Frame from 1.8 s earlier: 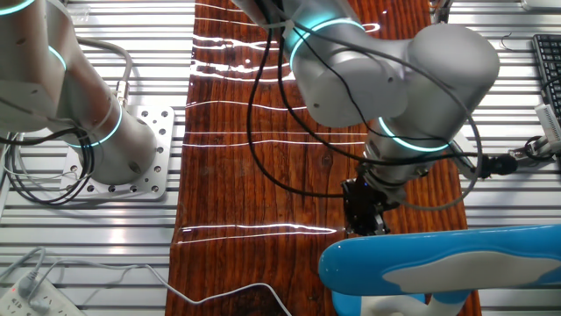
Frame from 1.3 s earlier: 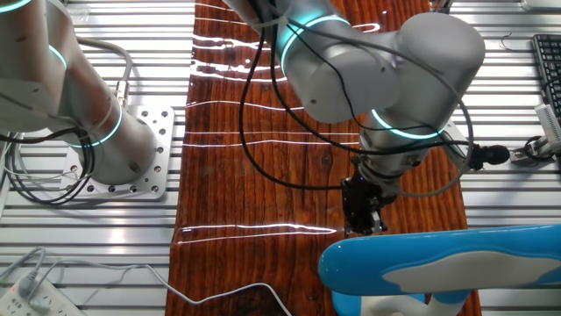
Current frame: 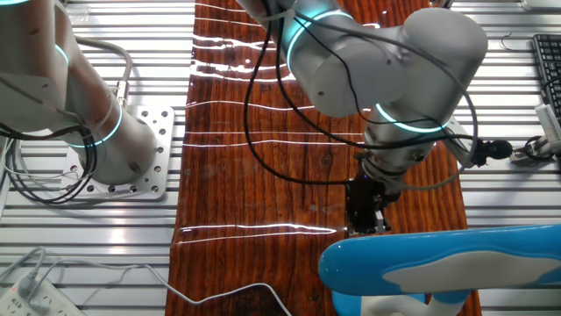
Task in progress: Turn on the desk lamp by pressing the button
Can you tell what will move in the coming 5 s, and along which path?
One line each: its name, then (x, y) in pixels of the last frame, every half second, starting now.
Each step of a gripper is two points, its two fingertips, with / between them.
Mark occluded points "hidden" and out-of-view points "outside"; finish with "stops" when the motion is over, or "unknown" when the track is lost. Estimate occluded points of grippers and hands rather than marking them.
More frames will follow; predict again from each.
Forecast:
black robot gripper: (354, 242)/(359, 243) (354, 247)/(359, 248) (354, 251)/(359, 253) (354, 255)/(359, 256) (354, 258)/(359, 259) (353, 260)/(359, 261) (353, 261)/(359, 262) (353, 262)/(358, 262) (353, 262)/(358, 262) (354, 261)/(359, 262) (358, 261)/(364, 262)

